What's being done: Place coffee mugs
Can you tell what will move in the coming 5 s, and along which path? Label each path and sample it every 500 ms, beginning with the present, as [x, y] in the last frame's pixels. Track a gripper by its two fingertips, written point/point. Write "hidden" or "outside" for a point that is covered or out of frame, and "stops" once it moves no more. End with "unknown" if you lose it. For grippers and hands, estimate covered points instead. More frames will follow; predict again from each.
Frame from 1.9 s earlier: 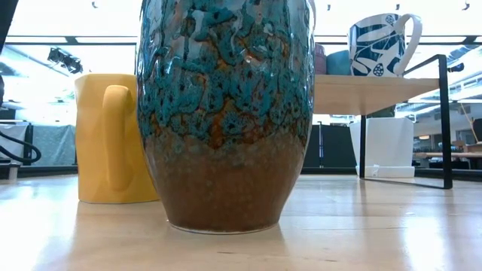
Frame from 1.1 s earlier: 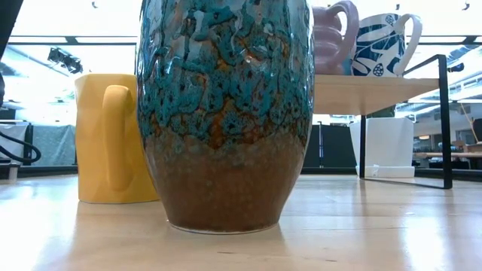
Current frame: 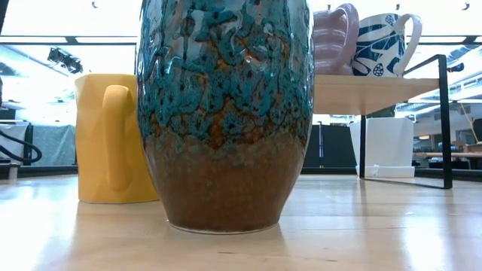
yellow faceted mug: [122, 139] [122, 139] [122, 139] [122, 139] [124, 138] [124, 137] [127, 113] [133, 73] [160, 32] hidden hidden
left gripper: outside outside outside [135, 62]/[172, 66] [133, 81]/[152, 84] [127, 80]/[136, 83] [125, 53]/[134, 56] [129, 10]/[138, 14] outside outside outside

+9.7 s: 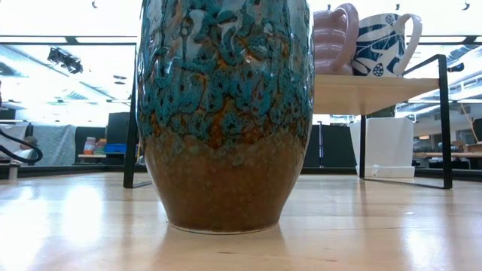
teal and brown glazed mug: [224, 104] [224, 104] [224, 104] [224, 104] [224, 104] [224, 104] [224, 104] [223, 105] [221, 106] [200, 109] [165, 115]
left gripper: outside outside outside outside outside outside outside outside [235, 43]/[232, 48] [165, 67]/[175, 68] [91, 79]/[103, 79]

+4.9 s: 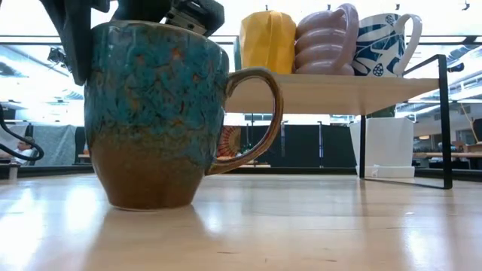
teal and brown glazed mug: [165, 114] [163, 116] [161, 117] [164, 117] [181, 120] [153, 115] [139, 112] [141, 112] [140, 112] [139, 112] [150, 83]
left gripper: [80, 84]/[96, 84] [138, 60]/[134, 59] [196, 36]/[173, 35] [199, 62]/[188, 63] [175, 79]/[181, 80] [98, 74]/[116, 74] [99, 32]/[122, 37] [145, 28]/[163, 35] [160, 55]/[172, 59] [153, 64]/[163, 66] outside

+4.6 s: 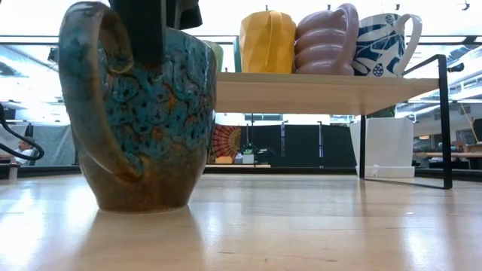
teal and brown glazed mug: [139, 112] [153, 75] [168, 39] [178, 10] [190, 8] [208, 23] [203, 29] [200, 31] [198, 33] stops

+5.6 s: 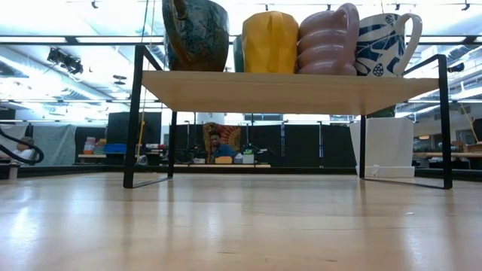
left gripper: outside [125, 0]/[134, 5] [119, 10]/[129, 22] [114, 20]/[124, 37] [109, 31]/[121, 47] [98, 30]/[111, 47] [98, 40]/[112, 56] [99, 59]/[112, 74] [101, 50]/[114, 62] stops
right gripper: outside outside outside [381, 9]/[394, 8] [386, 32]/[399, 27] [393, 63]/[406, 58] [397, 73]/[409, 69] [401, 75]/[413, 72] [402, 74]/[413, 72] [413, 73]/[422, 71] [413, 74]/[423, 72]

